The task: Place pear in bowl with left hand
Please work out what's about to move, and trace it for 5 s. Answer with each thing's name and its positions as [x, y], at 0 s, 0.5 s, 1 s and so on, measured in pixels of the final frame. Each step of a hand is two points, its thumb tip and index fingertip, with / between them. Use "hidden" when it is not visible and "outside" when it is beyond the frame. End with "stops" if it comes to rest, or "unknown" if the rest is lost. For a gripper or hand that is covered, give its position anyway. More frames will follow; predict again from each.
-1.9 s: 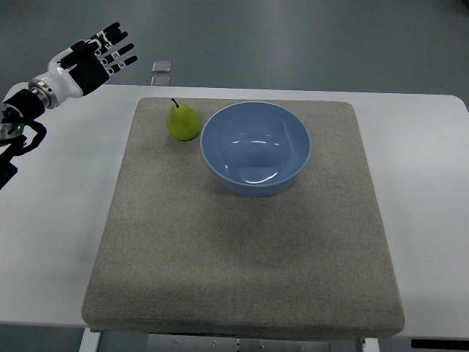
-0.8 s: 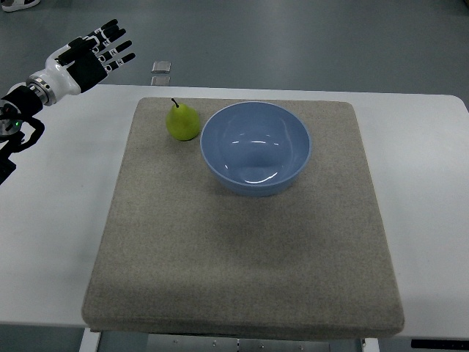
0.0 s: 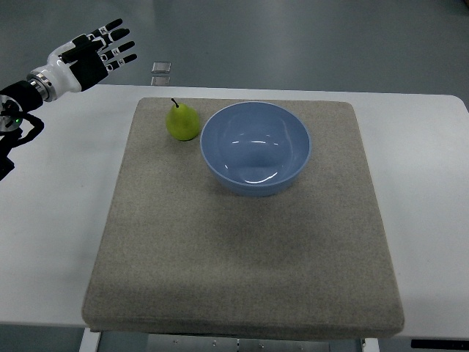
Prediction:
black and white robot hand: [128, 31]/[122, 21] [144, 59]/[137, 30] [150, 88]/[157, 50] [155, 116]/[177, 69] [164, 124]/[194, 80] [170, 134]/[202, 93] [170, 142]/[202, 102] [171, 145]/[203, 105] [174, 147]/[205, 107] [176, 147]/[202, 115] [179, 142]/[200, 115]

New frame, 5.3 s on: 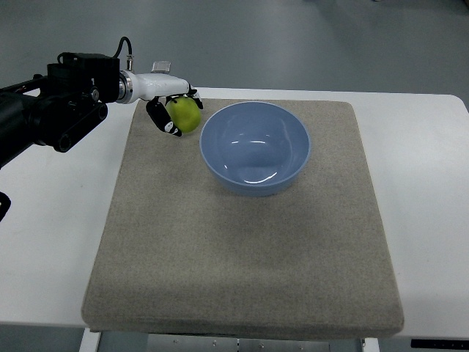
green pear: [183, 114] [162, 56] [153, 52] [183, 84] [221, 122] [234, 132] [246, 146] [255, 163] [263, 161] [263, 166] [263, 166]
black and white robot hand: [181, 136]/[202, 109] [165, 80]/[181, 46] [156, 78]/[175, 43] [179, 113]/[210, 78] [214, 149]/[249, 117] [225, 156]/[260, 129] [232, 162]/[272, 135] [236, 147]/[284, 98] [251, 110]/[284, 39] [232, 79]/[242, 10] [205, 59]/[204, 3]

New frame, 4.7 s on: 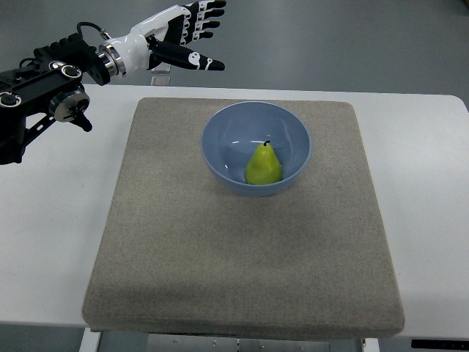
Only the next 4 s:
black and white robot hand: [224, 67]/[224, 0] [193, 54]/[190, 5] [164, 45]/[163, 16] [152, 42]/[153, 27] [138, 41]/[142, 30] stops

